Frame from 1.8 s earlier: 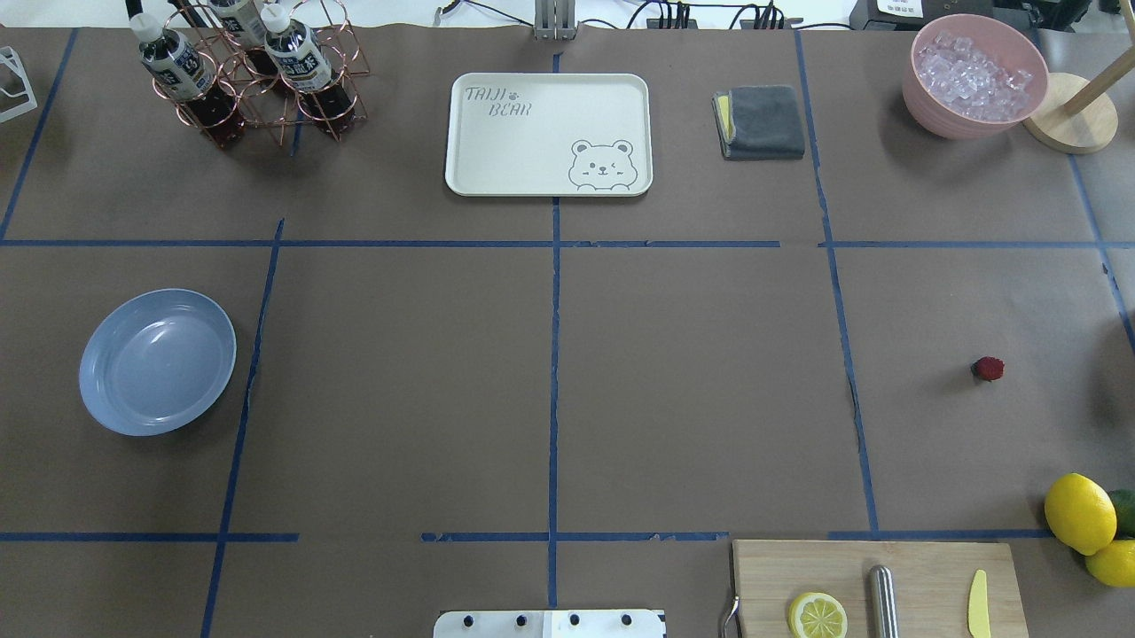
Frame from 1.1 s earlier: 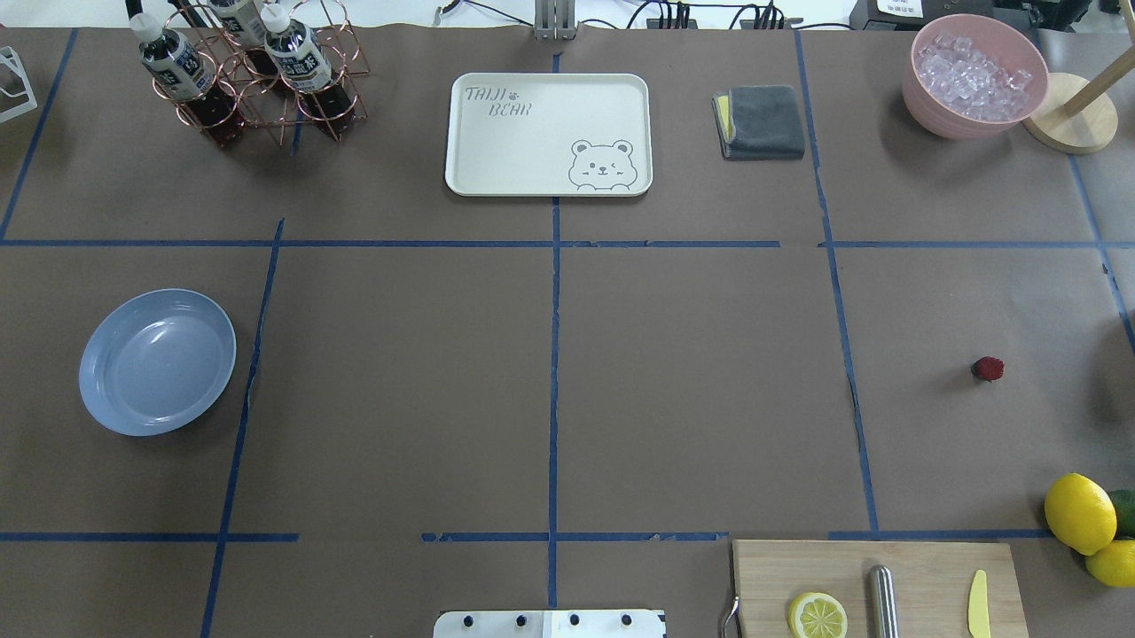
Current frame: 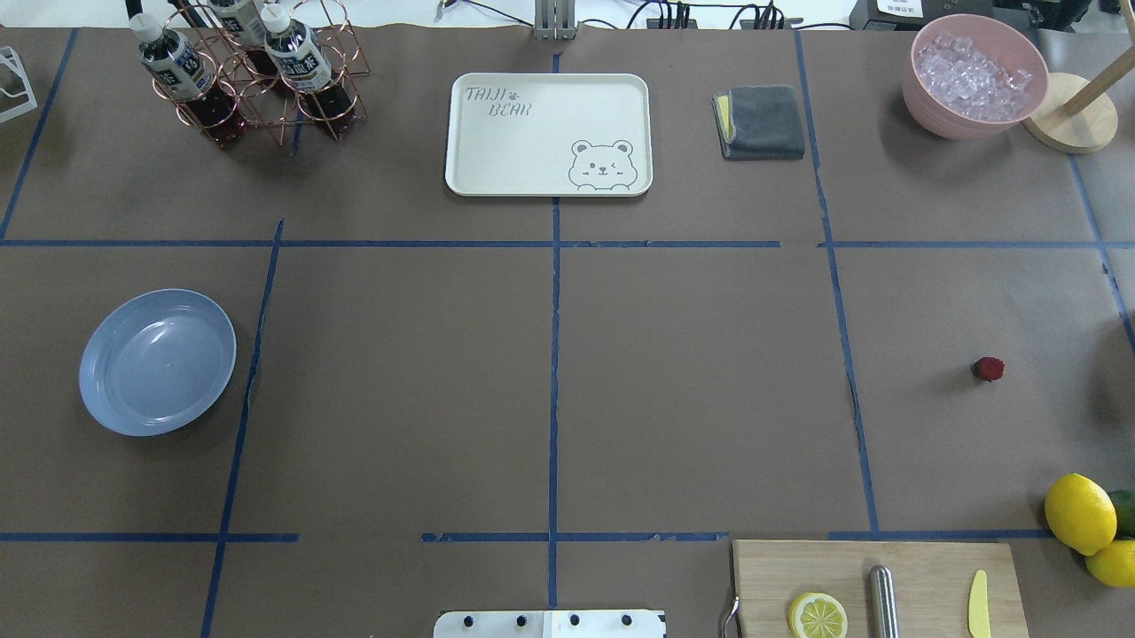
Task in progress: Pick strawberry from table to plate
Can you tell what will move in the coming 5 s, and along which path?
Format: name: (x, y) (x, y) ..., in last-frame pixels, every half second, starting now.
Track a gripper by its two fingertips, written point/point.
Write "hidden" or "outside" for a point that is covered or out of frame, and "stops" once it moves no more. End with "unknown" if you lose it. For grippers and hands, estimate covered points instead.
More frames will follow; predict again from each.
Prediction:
blue plate: (158, 362) (158, 362) (158, 362) (167, 358) (188, 350) (208, 343) (370, 321) (509, 354) (557, 375) stops
robot's left gripper: outside outside/(40, 306) (63, 333)/(112, 348) (72, 347)/(117, 360) (89, 353)/(113, 360) (139, 331)/(142, 332) (281, 316)/(284, 316) (454, 372)/(457, 371) (484, 387)/(487, 386) (484, 392)/(487, 391) (471, 390)/(489, 387)

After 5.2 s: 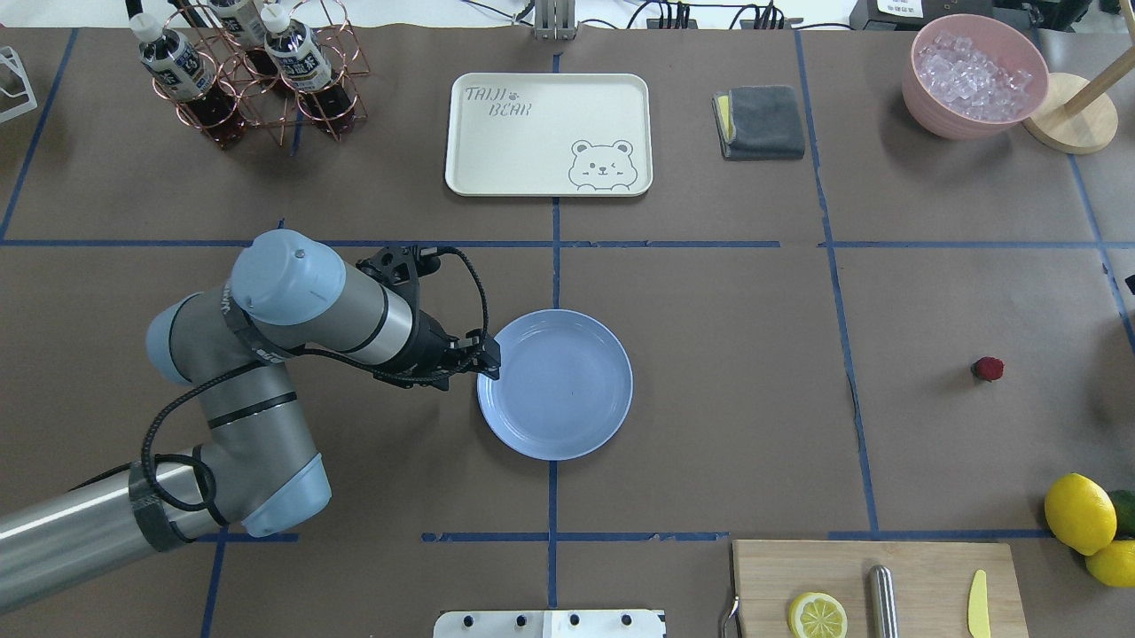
red strawberry: (988, 369) (988, 369) (988, 369) (988, 369) (986, 368) (982, 364) (873, 352) (677, 354) (568, 361) (546, 373) (553, 383)
robot's left gripper: (454, 384)/(492, 376) (429, 366)/(477, 356) (427, 362)/(474, 351) (426, 360)/(474, 349) (425, 359)/(473, 348) (424, 359)/(474, 347) (422, 354)/(471, 343) (404, 337)/(455, 323) (397, 333)/(451, 318) stops
robot's right gripper: (1127, 289)/outside (1016, 306)/(1078, 305) (972, 341)/(1032, 341) (963, 361)/(1021, 360) (963, 365)/(1011, 364) (967, 362)/(988, 362) (859, 345)/(879, 349) (654, 342)/(675, 351) (535, 349)/(556, 359) (538, 363)/(558, 373) (545, 378)/(566, 387)

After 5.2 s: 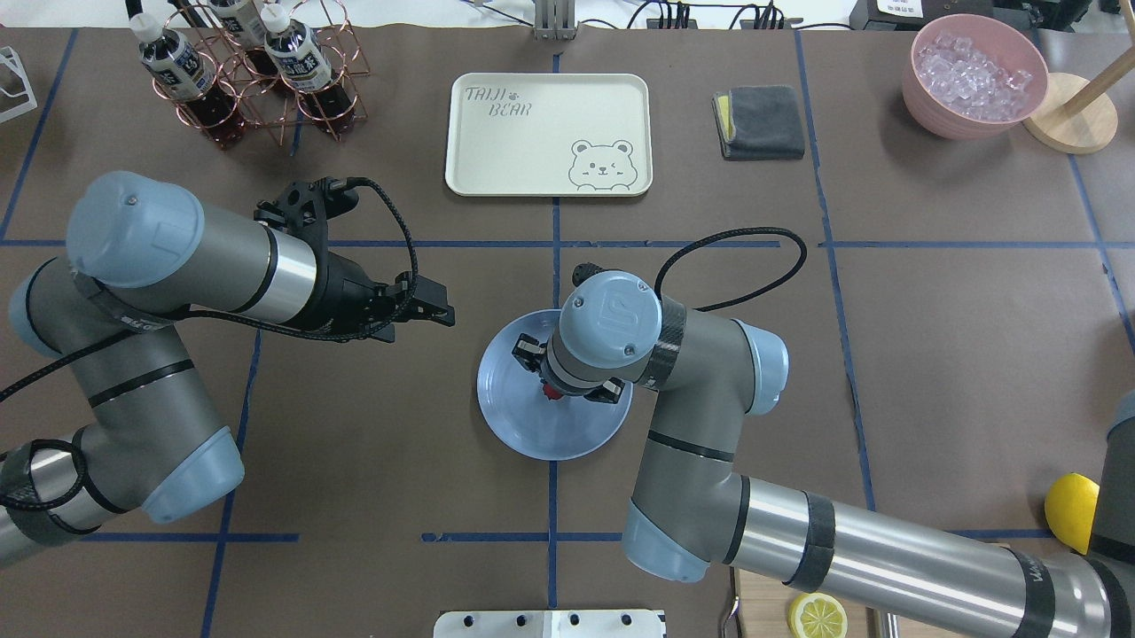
robot's left gripper: (395, 333)/(450, 318) (395, 333)/(450, 318) (395, 333)/(450, 318) (382, 329)/(437, 315) (261, 306)/(316, 304) (45, 256)/(101, 277) outside outside outside outside outside
robot's right gripper: (545, 379)/(566, 388) (550, 379)/(570, 388) (548, 376)/(580, 392) (550, 347)/(611, 378) (703, 312)/(771, 340) (925, 274)/(999, 288) (1090, 265)/outside outside outside outside outside

